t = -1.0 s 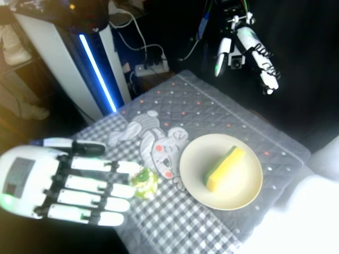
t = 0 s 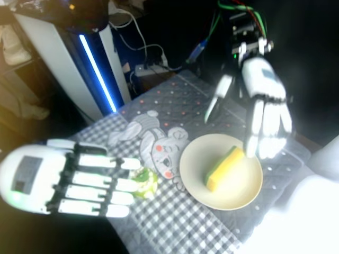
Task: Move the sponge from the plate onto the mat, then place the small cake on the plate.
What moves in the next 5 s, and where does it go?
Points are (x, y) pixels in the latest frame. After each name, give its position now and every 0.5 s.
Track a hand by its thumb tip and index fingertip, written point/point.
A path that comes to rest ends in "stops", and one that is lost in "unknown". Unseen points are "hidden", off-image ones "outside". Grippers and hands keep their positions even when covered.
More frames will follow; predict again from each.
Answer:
yellow and green sponge: (225, 168) (225, 168) (221, 160) (210, 138) (194, 101) (187, 101) stops
left hand: (106, 151)/(139, 164) (109, 150)/(142, 163) (110, 149)/(143, 162) (109, 149)/(142, 162) (111, 147)/(144, 161) (109, 147)/(142, 161) (116, 142)/(154, 152) (124, 137)/(166, 143) (134, 162)/(171, 162) (140, 171)/(163, 168) (139, 174)/(159, 174)
right hand: (206, 122)/(249, 156) (217, 144)/(246, 168) (220, 146)/(240, 164) (212, 120)/(229, 137) (197, 85)/(204, 101) (189, 89)/(199, 104) (187, 81)/(213, 95) (185, 74)/(228, 85) (184, 74)/(230, 87) (186, 74)/(232, 88) (186, 75)/(229, 89)

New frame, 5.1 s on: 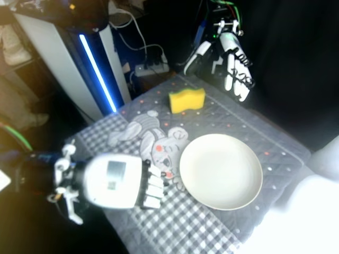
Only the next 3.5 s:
yellow and green sponge: (187, 101) (187, 101) (187, 101) (187, 101) (187, 101) (187, 101) (187, 101) (193, 81)
small green and white cake: hidden (181, 175) hidden hidden hidden (228, 142) (228, 142) (219, 124)
round cream plate: (221, 171) (221, 171) (221, 171) (221, 171) (221, 171) (221, 171) (221, 171) (208, 150)
grey patterned quilted mat: (186, 168) (186, 168) (186, 168) (186, 168) (186, 168) (186, 168) (186, 168) (195, 165)
left hand: (139, 175)/(158, 175) (177, 156)/(208, 147) (215, 144)/(236, 139) (223, 141)/(247, 135) (215, 142)/(245, 139) (204, 143)/(239, 145) (151, 87)/(197, 80) (149, 67)/(164, 86)
right hand: (185, 75)/(228, 90) (186, 75)/(228, 90) (188, 72)/(233, 82) (189, 72)/(234, 81) (191, 72)/(235, 80) (192, 72)/(238, 78) (203, 47)/(272, 36) (204, 27)/(269, 21)

